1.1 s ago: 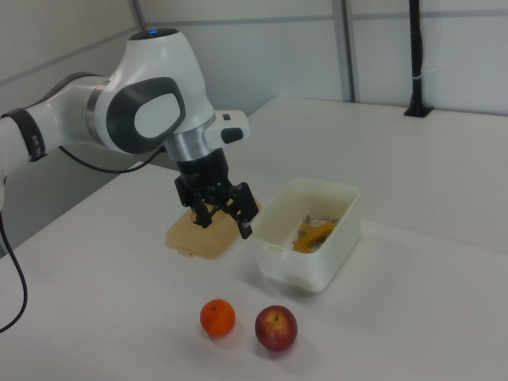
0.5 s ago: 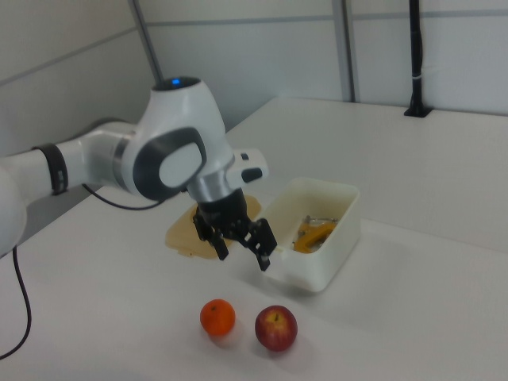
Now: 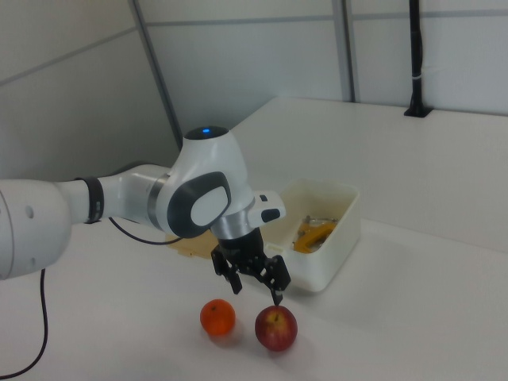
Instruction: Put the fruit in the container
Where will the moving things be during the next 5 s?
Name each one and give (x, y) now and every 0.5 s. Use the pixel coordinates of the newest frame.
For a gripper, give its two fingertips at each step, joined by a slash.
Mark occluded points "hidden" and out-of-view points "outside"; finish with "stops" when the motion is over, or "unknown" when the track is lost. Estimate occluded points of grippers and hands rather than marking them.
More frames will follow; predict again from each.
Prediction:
red apple: (276, 328) (276, 328) (276, 328) (270, 292) (269, 263) (283, 260) (297, 257) (305, 255) stops
orange: (217, 317) (217, 317) (217, 317) (217, 317) (217, 317) (217, 317) (217, 317) (217, 317) (217, 317) (219, 312) (223, 298)
gripper: (279, 302)/(241, 293) (289, 325)/(251, 319) (293, 331)/(256, 325) (288, 326)/(254, 321) (279, 252)/(246, 245) (309, 220)/(279, 210) (278, 242)/(243, 232) (231, 284)/(194, 280) (229, 310)/(193, 308) (236, 321)/(202, 322) (233, 312)/(206, 313)

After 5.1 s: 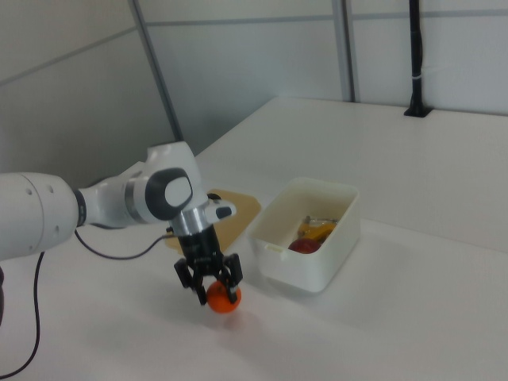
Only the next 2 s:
orange: (224, 296) (251, 270) (279, 244) stops
gripper: (233, 301)/(207, 302) (254, 232)/(227, 228) (286, 222)/(255, 212) (276, 246)/(238, 239) (277, 250)/(239, 243)

